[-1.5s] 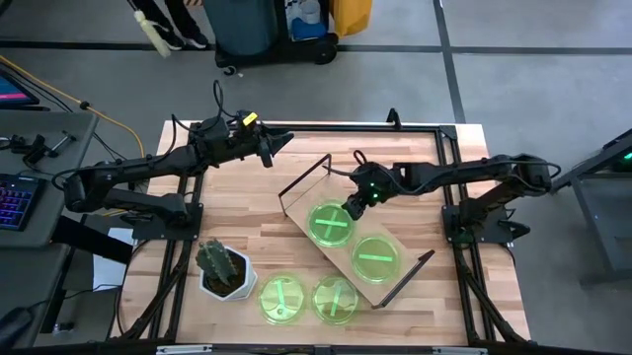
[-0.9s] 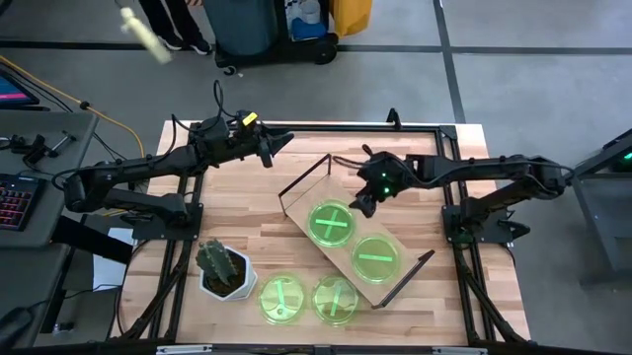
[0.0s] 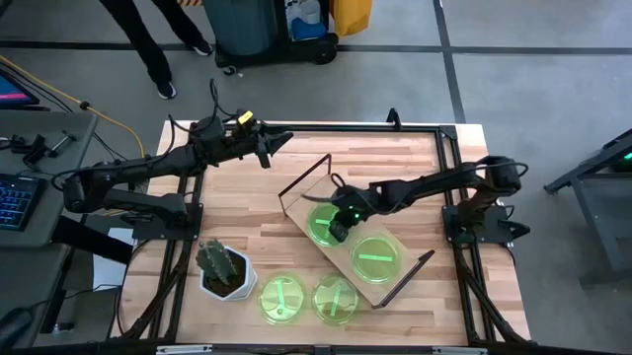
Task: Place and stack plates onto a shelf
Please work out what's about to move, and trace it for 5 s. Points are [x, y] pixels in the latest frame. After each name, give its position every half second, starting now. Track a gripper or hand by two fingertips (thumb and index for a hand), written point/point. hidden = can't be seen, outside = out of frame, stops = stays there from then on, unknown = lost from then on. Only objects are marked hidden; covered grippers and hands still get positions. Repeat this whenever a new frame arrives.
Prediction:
pale yellow duster: hidden hidden [47, 84] hidden hidden hidden hidden [67, 187] hidden [133, 114] [176, 100]
blue-gloved hand: outside outside [39, 57]/[35, 62] outside outside outside outside outside outside [81, 91]/[84, 97] [112, 59]/[115, 66]
robot's left gripper: [290, 127]/[293, 133] [290, 126]/[293, 132] [290, 126]/[293, 132] [290, 127]/[293, 133] [301, 162]/[302, 171] [319, 232]/[319, 243] [306, 259]/[301, 270] [304, 270]/[298, 279] [298, 273]/[293, 282] [294, 278]/[288, 287] [294, 280]/[294, 280]
robot's right gripper: [331, 223]/[331, 223] [331, 216]/[331, 216] [331, 207]/[331, 207] [363, 206]/[363, 206] [369, 193]/[369, 193] [371, 201]/[371, 201] [371, 210]/[371, 210] [369, 206]/[369, 206] [368, 202]/[368, 202] stops

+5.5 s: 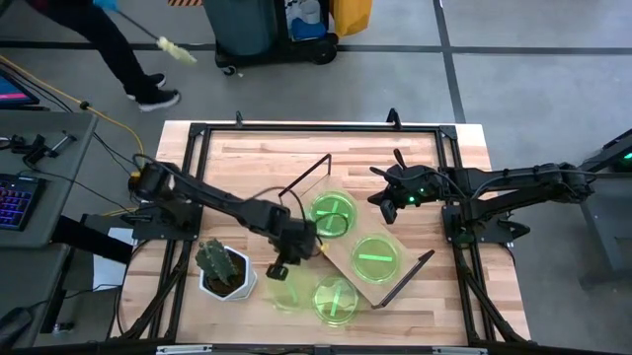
translucent green plate: [290, 288] [331, 270] [364, 257] [367, 259] [371, 261] stops
pale yellow duster: [156, 39] [162, 20] [166, 4] hidden hidden hidden hidden hidden hidden hidden hidden
robot's left gripper: [299, 264]/[299, 264] [318, 241]/[318, 241] [355, 231]/[355, 231] [364, 232]/[364, 232] [363, 240]/[363, 240] [364, 240]/[364, 240] [362, 240]/[365, 246] [356, 223]/[359, 232] [344, 196]/[346, 206] stops
robot's right gripper: [368, 200]/[368, 200] [369, 199]/[369, 199] [383, 161]/[383, 161] [388, 161]/[388, 161] [388, 160]/[388, 160] [388, 160]/[388, 160] [388, 160]/[388, 160] [389, 190]/[389, 190] [391, 251]/[391, 251] [378, 259]/[378, 259] [378, 251]/[378, 251]

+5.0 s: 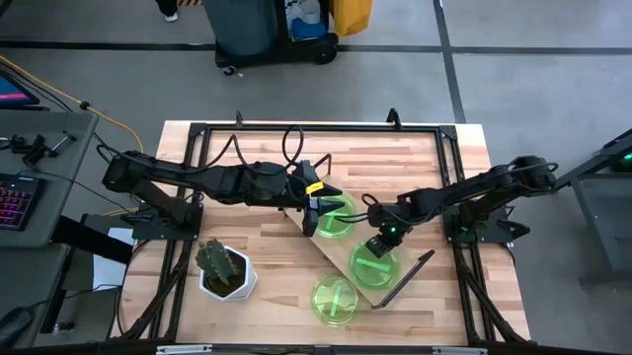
translucent green plate: [335, 300] [335, 300] [335, 300] [335, 300] [335, 300] [335, 300] [335, 300] [330, 298] [316, 277] [326, 226] [335, 220]
robot's left gripper: [342, 193]/[344, 203] [342, 193]/[344, 203] [336, 197]/[338, 207] [329, 220]/[331, 228] [327, 254]/[330, 262] [324, 271]/[330, 278] [321, 277]/[326, 283] [319, 280]/[320, 281] [302, 262]/[302, 262] [316, 202]/[316, 202] [316, 219]/[316, 219]
robot's right gripper: [378, 251]/[378, 251] [375, 243]/[375, 243] [389, 231]/[389, 231] [396, 209]/[396, 209] [395, 203]/[395, 203] stops

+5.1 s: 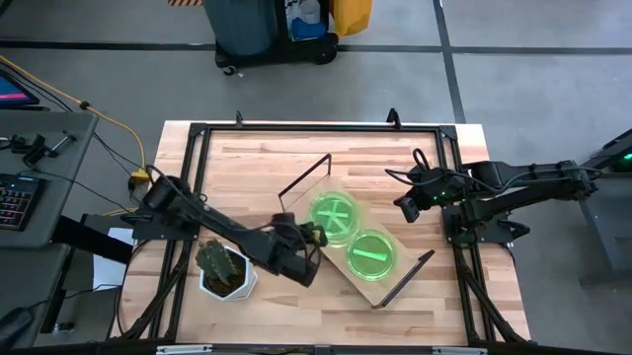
robot's left gripper: [313, 222]/[313, 222] [307, 218]/[307, 218] [308, 213]/[308, 213] [314, 213]/[319, 212] [312, 216]/[321, 218] [324, 198]/[328, 206] [296, 189]/[296, 189] [262, 183]/[262, 183] [254, 194]/[254, 194] [251, 194]/[251, 194] [250, 207]/[250, 207]
robot's right gripper: [395, 203]/[395, 203] [395, 203]/[395, 203] [395, 203]/[395, 203] [394, 201]/[394, 201] [394, 201]/[394, 201] [392, 201]/[392, 201] [388, 199]/[388, 199] [383, 193]/[383, 193] [398, 184]/[398, 184] [410, 183]/[410, 183] [410, 184]/[410, 184]

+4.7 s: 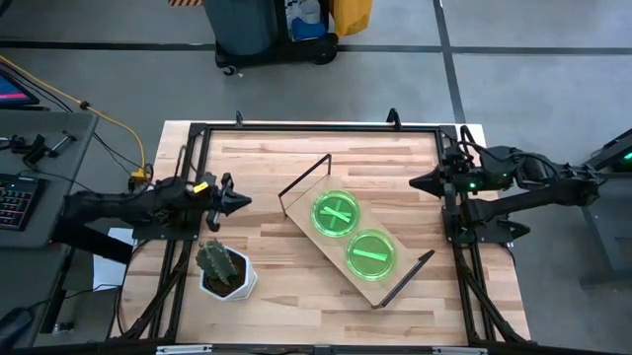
robot's left gripper: [252, 200]/[252, 200] [249, 206]/[249, 206] [249, 206]/[249, 206] [249, 206]/[249, 206] [249, 205]/[249, 205] [249, 205]/[249, 205] [249, 205]/[249, 205] [248, 214]/[248, 214] stops
robot's right gripper: [410, 183]/[410, 183] [410, 184]/[410, 184] [399, 194]/[399, 194] [406, 191]/[406, 191] [398, 199]/[398, 199] stops

